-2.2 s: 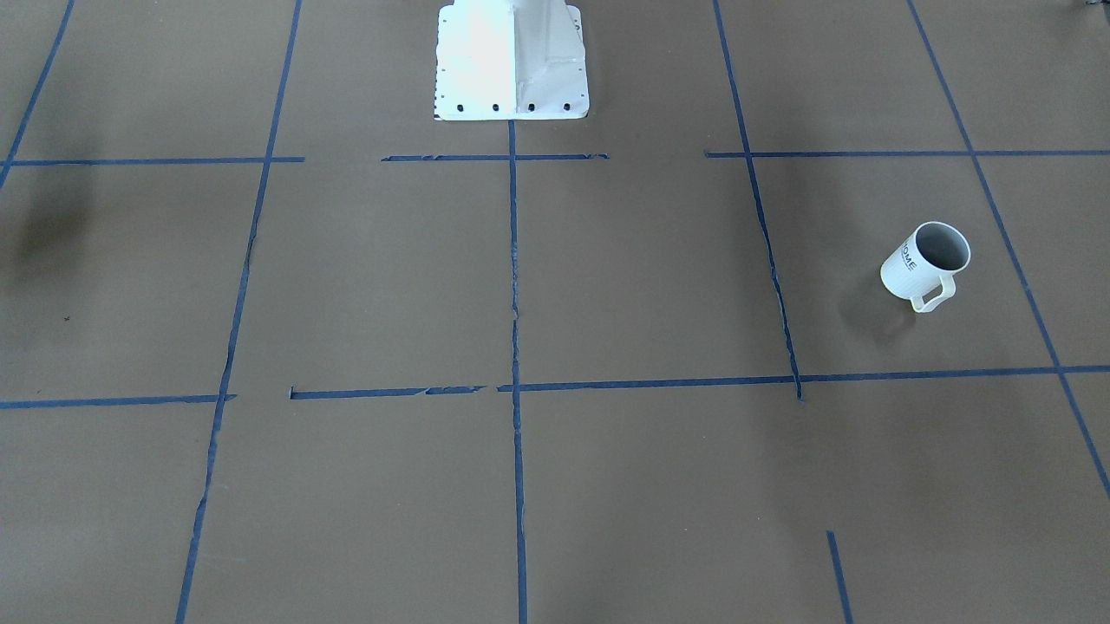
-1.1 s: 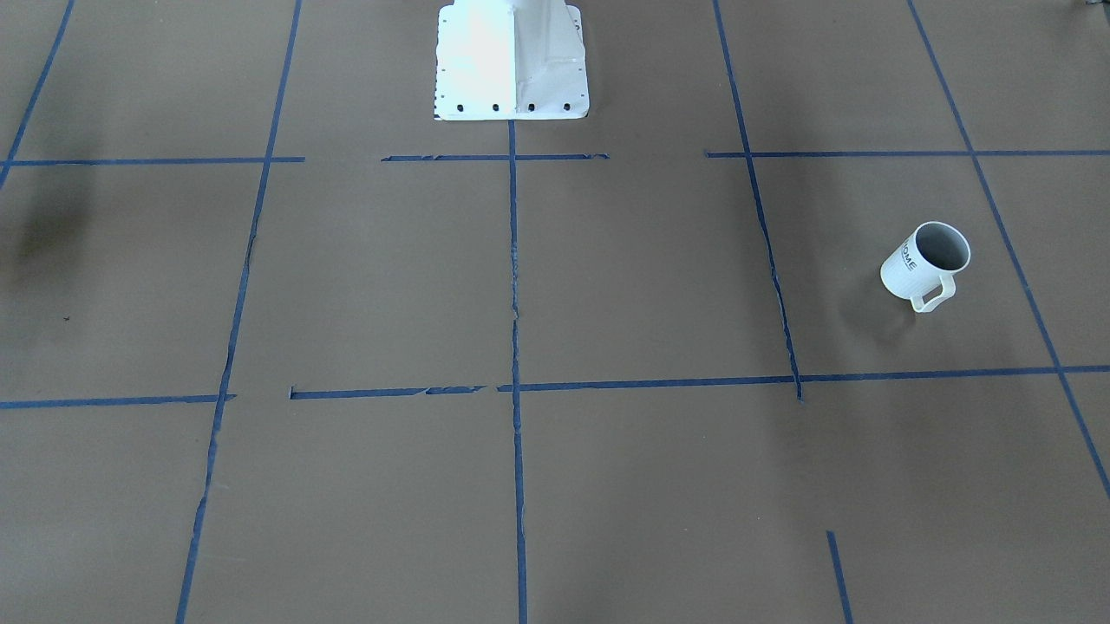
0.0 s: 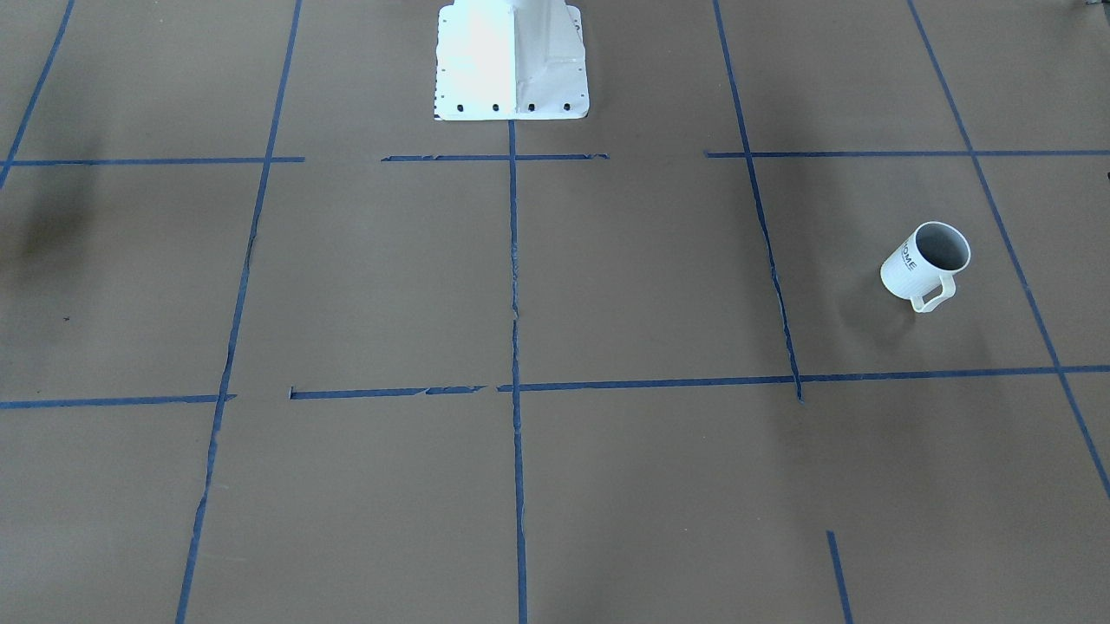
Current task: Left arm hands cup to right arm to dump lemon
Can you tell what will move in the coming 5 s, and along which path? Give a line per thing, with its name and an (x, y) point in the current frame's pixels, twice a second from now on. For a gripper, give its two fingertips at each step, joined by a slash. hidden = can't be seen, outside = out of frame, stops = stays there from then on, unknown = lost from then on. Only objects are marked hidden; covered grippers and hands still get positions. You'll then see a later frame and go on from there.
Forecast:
white mug: (924, 265) (924, 265) (924, 265) (924, 265) (899, 274) (862, 287) (751, 289) (619, 288) (518, 281) (493, 258) (468, 234)
yellow lemon: hidden hidden hidden hidden hidden hidden hidden hidden (520, 279) (494, 257) (468, 234)
robot's left gripper: outside outside/(1060, 207) (1052, 230)/(996, 229) (1007, 244)/(951, 245) (975, 251)/(947, 251) (915, 269)/(913, 269) (783, 288)/(780, 288) (636, 270)/(633, 270) (539, 257)/(536, 258) (513, 236)/(510, 237) (498, 214)/(495, 214)
robot's right gripper: outside outside outside outside outside (28, 234)/outside (192, 283)/(116, 320) (350, 267)/(279, 300) (476, 199)/(414, 228) (488, 191)/(425, 218) (487, 202)/(422, 226)

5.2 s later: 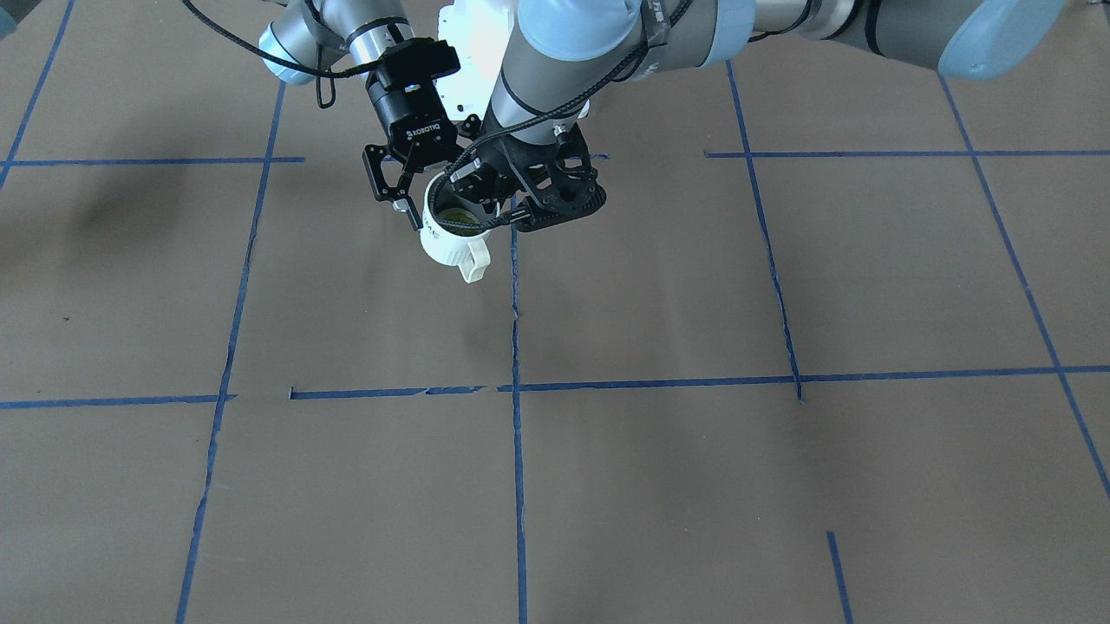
white mug: (456, 224) (454, 219) (451, 214) (377, 214) (284, 216) (160, 213) hidden hidden hidden hidden hidden
yellow lemon: (456, 224) hidden hidden hidden (252, 225) hidden hidden hidden hidden hidden hidden
robot's left gripper: (492, 206)/(489, 207) (487, 193)/(484, 194) (482, 182)/(478, 182) (502, 171)/(451, 178) (518, 155)/(444, 163) (525, 161)/(452, 170) (528, 164)/(455, 173) stops
robot's right gripper: (489, 204)/(424, 228) (486, 208)/(421, 232) (484, 220)/(424, 241) (478, 224)/(420, 244) (372, 234)/(308, 249) (216, 237)/(148, 252) (93, 244)/(29, 259) outside outside outside outside

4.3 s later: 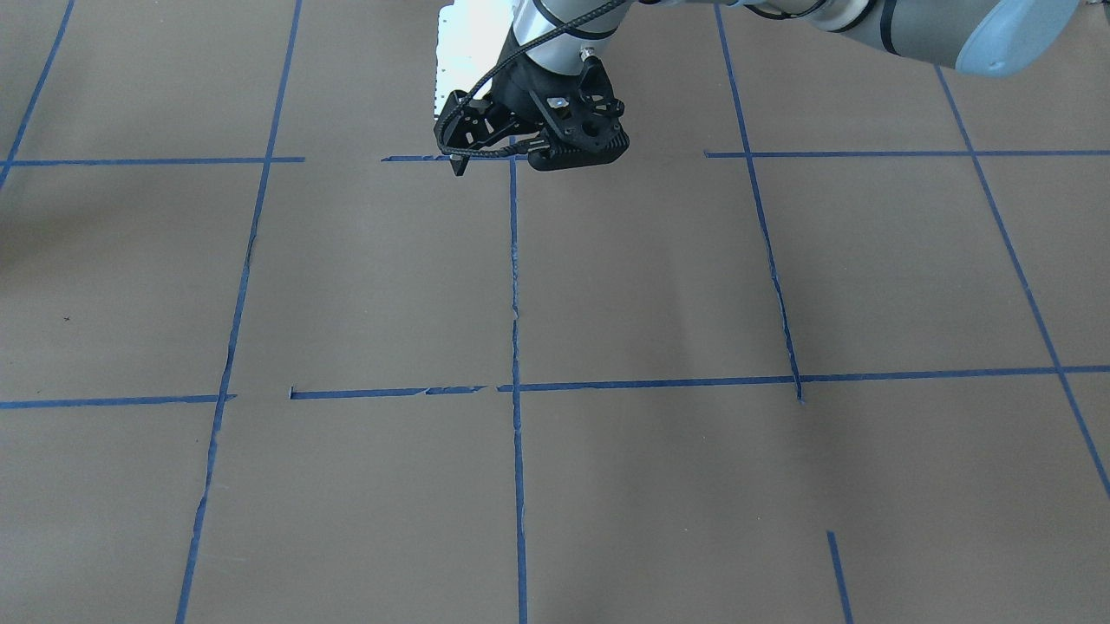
white mug: hidden hidden hidden hidden hidden hidden hidden hidden (4, 353) (199, 331) (337, 300)
robot's right gripper: outside outside outside outside outside outside outside outside outside (238, 339)/(212, 358) (413, 302)/(358, 326)

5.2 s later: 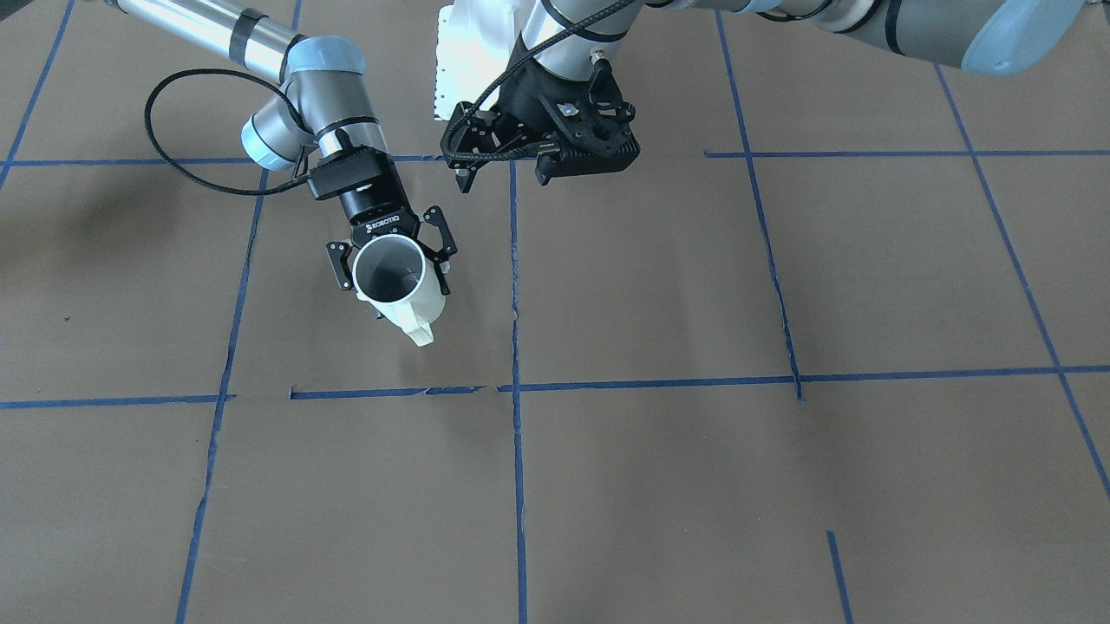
white mug: (399, 286) (426, 266) (454, 247) (467, 237) (468, 239) (467, 241) (467, 243) (469, 238) (503, 228) (613, 218) (724, 208)
robot's left gripper: (538, 180)/(465, 187) (535, 205)/(465, 217) (531, 223)/(466, 237) (529, 220)/(465, 234) (524, 213)/(461, 225) (519, 210)/(465, 221) (513, 212)/(474, 220) (504, 218)/(501, 219) (505, 197)/(502, 198) (579, 188)/(576, 189) (754, 191)/(751, 191)
robot's right gripper: (446, 297)/(387, 319) (487, 269)/(428, 286) (501, 253)/(441, 269) (503, 251)/(443, 267) (503, 251)/(443, 268) (500, 254)/(440, 271) (499, 256)/(439, 272) (498, 256)/(434, 272) (493, 259)/(429, 274) (486, 275)/(422, 294) (403, 321)/(329, 349)

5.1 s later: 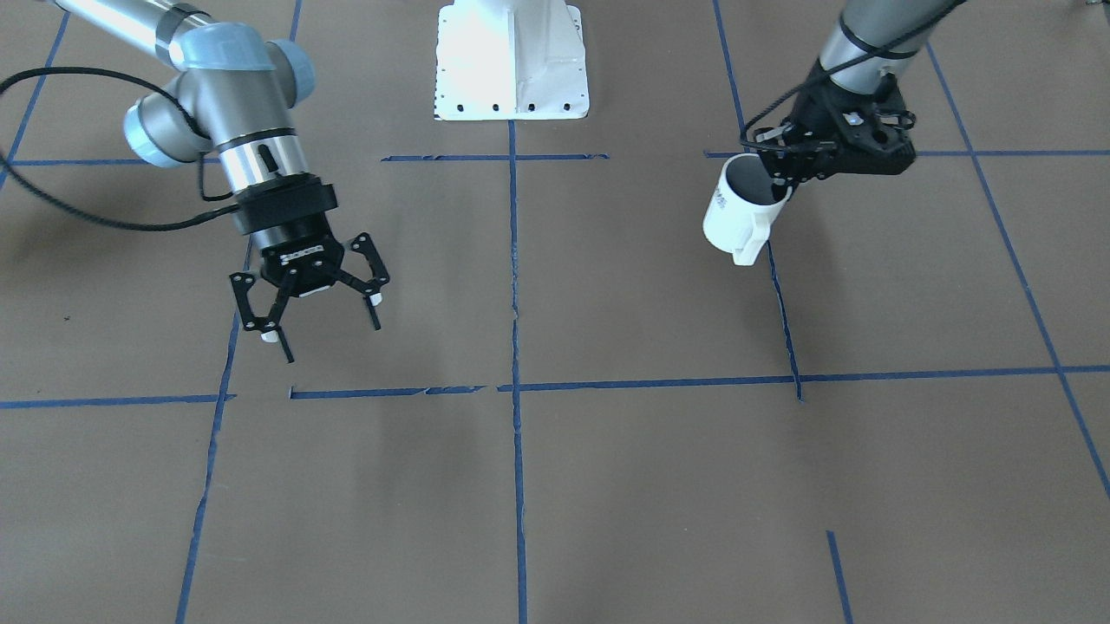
white mug: (744, 206) (822, 223) (899, 240) (931, 247) (921, 244) (911, 242) stops
robot's left gripper: (786, 195)/(783, 195) (918, 222)/(915, 222) (972, 235)/(969, 235) (974, 246)/(972, 246) (945, 248)/(943, 248) (941, 232)/(938, 232) (949, 229)/(932, 229) (979, 218)/(926, 214) (1073, 202)/(1014, 192) outside/(1082, 165) outside
robot's right gripper: (377, 331)/(299, 361) (194, 368)/(98, 404) (43, 329)/outside (24, 293)/outside (27, 288)/outside (29, 286)/outside (29, 285)/outside (7, 278)/outside outside outside outside

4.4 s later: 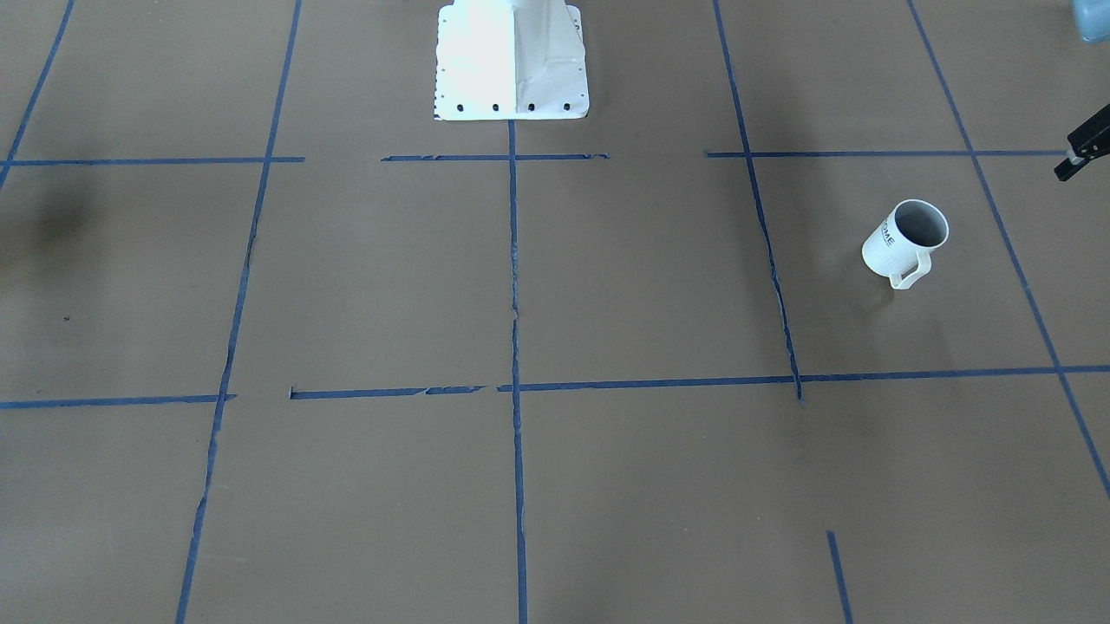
robot's left gripper: outside/(1072, 172) outside outside outside outside outside outside outside stops

